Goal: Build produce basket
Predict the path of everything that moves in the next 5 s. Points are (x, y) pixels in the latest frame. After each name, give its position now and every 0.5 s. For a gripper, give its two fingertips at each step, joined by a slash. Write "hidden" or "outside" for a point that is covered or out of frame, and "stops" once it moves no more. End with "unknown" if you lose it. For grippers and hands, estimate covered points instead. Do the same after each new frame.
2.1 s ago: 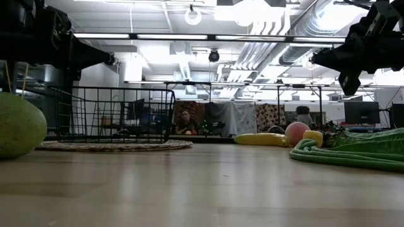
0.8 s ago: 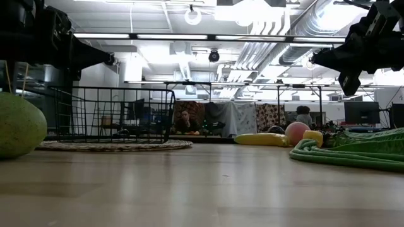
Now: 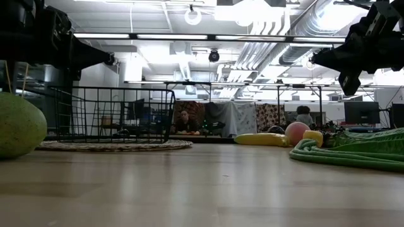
robot's right gripper: (314, 62)/(314, 62) (314, 62)/(314, 62) (314, 62)/(314, 62) (314, 62)/(314, 62) (314, 62)/(314, 62) (314, 62)/(314, 62) (310, 55)/(310, 55) (297, 34)/(297, 40) (281, 92)/(293, 96) (267, 125)/(279, 123) (272, 142)/(282, 136)

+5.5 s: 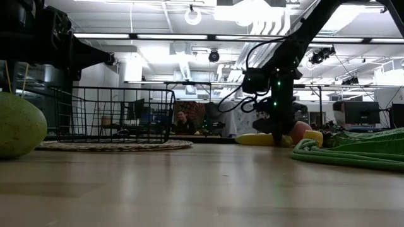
yellow banana: (264, 140) (241, 92) (195, 57) (143, 52) (121, 74) (125, 84) (123, 119) (122, 134) stops
robot's left gripper: (110, 57)/(110, 57) (110, 56)/(110, 56) (107, 29)/(107, 29) outside outside outside outside (101, 7)/(98, 2) (103, 13)/(102, 9) (104, 12)/(100, 4) (110, 21)/(103, 6)
robot's right gripper: (278, 142)/(283, 139) (262, 103)/(265, 102) (205, 54)/(208, 55) (156, 70)/(159, 70) (130, 87)/(133, 88) (141, 96)/(144, 97) (140, 95)/(148, 95) (175, 72)/(180, 73) (219, 42)/(224, 50) (232, 43)/(238, 53) (232, 43)/(238, 53)

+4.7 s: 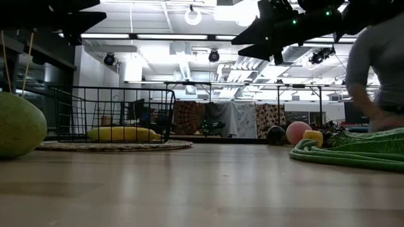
robot's left gripper: (106, 15)/(100, 2) (116, 25)/(110, 7) (30, 62)/(34, 46) outside outside outside outside outside outside outside outside

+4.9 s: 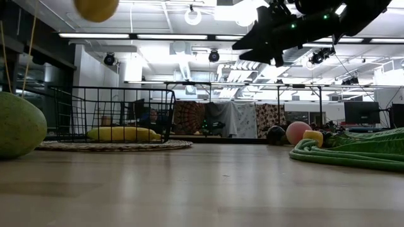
yellow starfruit: (96, 1) (129, 5) (147, 13) (138, 37) (122, 73) (108, 98) (103, 111) (103, 124) stops
robot's left gripper: outside outside (135, 18)/(135, 18) (136, 29)/(136, 29) (116, 71)/(116, 71) (102, 93)/(102, 93) (99, 102)/(102, 103) (104, 84)/(112, 87) (132, 9)/(130, 0) (125, 13)/(122, 5) (124, 14)/(123, 6)
robot's right gripper: (232, 48)/(239, 57) (231, 44)/(236, 54) (231, 37)/(232, 47) (230, 29)/(231, 40) (229, 39)/(231, 49) (226, 44)/(229, 54) (226, 43)/(229, 54) (226, 42)/(229, 53) (226, 40)/(229, 50) (226, 42)/(231, 52) (227, 48)/(233, 58)

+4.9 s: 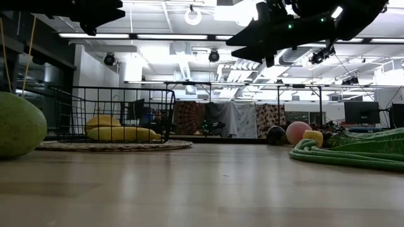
yellow corn piece: (313, 139) (313, 139) (313, 139) (313, 139) (313, 139) (314, 139) (316, 139) (313, 132) (278, 98) (232, 67) (212, 52)
robot's left gripper: (124, 13)/(122, 5) (124, 14)/(123, 6) (124, 15)/(123, 7) (124, 15)/(123, 7) (124, 15)/(123, 7) (124, 15)/(123, 7) (124, 15)/(123, 7) (124, 15)/(123, 7) (124, 15)/(123, 7) (124, 16)/(121, 7) (114, 9)/(109, 0)
robot's right gripper: (227, 44)/(231, 55) (238, 74)/(248, 80) (275, 102)/(289, 103) (297, 110)/(313, 109) (303, 127)/(321, 126) (303, 135)/(321, 134) (306, 137)/(323, 135) (310, 135)/(321, 133) (266, 88)/(274, 89) (218, 61)/(222, 65) (211, 45)/(213, 52)

